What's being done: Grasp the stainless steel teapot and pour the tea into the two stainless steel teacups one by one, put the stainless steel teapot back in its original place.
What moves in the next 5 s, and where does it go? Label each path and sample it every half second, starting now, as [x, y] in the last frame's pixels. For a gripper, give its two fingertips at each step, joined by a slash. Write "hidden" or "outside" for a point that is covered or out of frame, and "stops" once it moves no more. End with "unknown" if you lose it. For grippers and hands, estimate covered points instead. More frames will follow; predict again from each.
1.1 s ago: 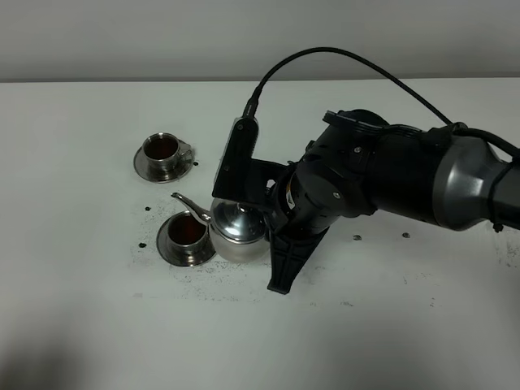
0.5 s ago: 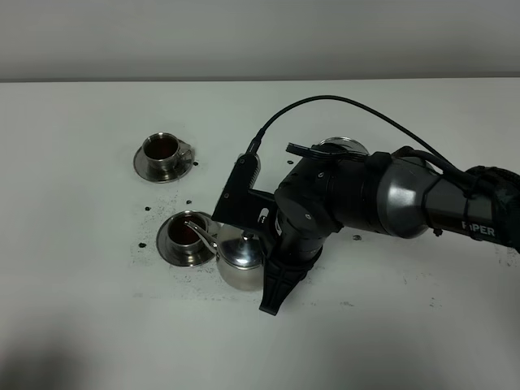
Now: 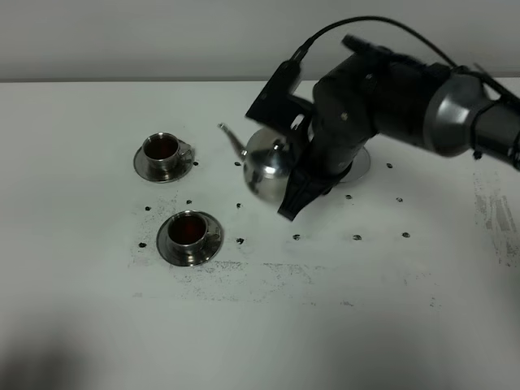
stainless steel teapot: [271, 165] [320, 142] [345, 137] stops
black robot gripper: [301, 187]/[310, 180] [345, 162]/[354, 156] [367, 157]/[376, 152] [368, 160]/[377, 155] [366, 159]/[375, 154] [364, 162]/[378, 155] [368, 147]/[383, 141] [373, 127]/[388, 124] [418, 134]/[437, 133] outside outside

